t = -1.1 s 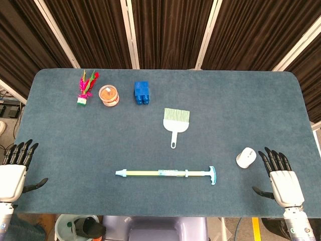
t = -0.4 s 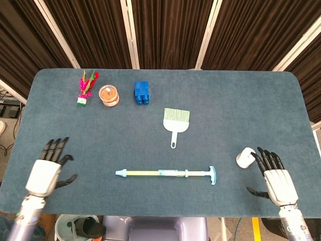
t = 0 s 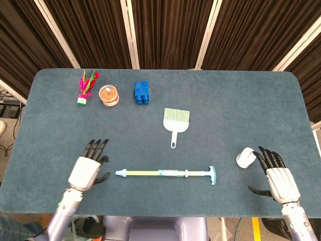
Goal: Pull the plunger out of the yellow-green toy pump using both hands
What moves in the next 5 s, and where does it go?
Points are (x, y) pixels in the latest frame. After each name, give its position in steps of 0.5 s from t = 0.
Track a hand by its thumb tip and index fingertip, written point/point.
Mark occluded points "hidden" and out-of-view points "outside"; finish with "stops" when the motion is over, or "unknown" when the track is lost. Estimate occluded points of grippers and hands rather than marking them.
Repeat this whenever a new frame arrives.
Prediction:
left robot hand: (109, 173)/(107, 161) (138, 179)/(140, 164) (139, 179)/(141, 165) (138, 177)/(139, 164) (138, 177)/(139, 163) (141, 178)/(143, 165) (142, 179)/(144, 166) (141, 177)/(142, 165) (140, 176)/(142, 164) (142, 176)/(144, 163) (145, 176)/(147, 163)
right robot hand: (249, 187)/(253, 152) (250, 189)/(254, 154) (251, 188)/(255, 153) (247, 190)/(250, 158) (238, 190)/(239, 165) (214, 184)/(215, 162) (210, 178)/(210, 160) (210, 180)/(212, 162) (209, 178)/(211, 162) (208, 176)/(209, 160) (205, 179)/(207, 163)

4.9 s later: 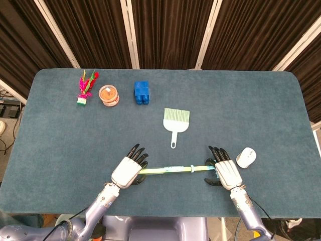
yellow-green toy pump: (172, 170) (173, 173) (176, 171) (180, 167) (183, 166) (186, 166) (188, 169) (188, 169) (191, 160) (193, 158) (193, 171)
left robot hand: (145, 176)/(147, 163) (145, 176)/(146, 163) (142, 175)/(143, 163) (134, 175)/(134, 162) (128, 178)/(128, 166) (127, 182)/(127, 170) (127, 189)/(127, 177) (125, 191)/(127, 178) (126, 180)/(131, 164) (123, 171)/(129, 144) (113, 175)/(118, 145)
right robot hand: (205, 179)/(206, 163) (207, 178)/(211, 165) (221, 173)/(223, 159) (237, 166)/(239, 152) (249, 159)/(253, 145) (256, 157)/(260, 141) (261, 154)/(265, 139) (262, 152)/(265, 136) (261, 150)/(263, 134) (264, 150)/(269, 116) (261, 178)/(260, 143)

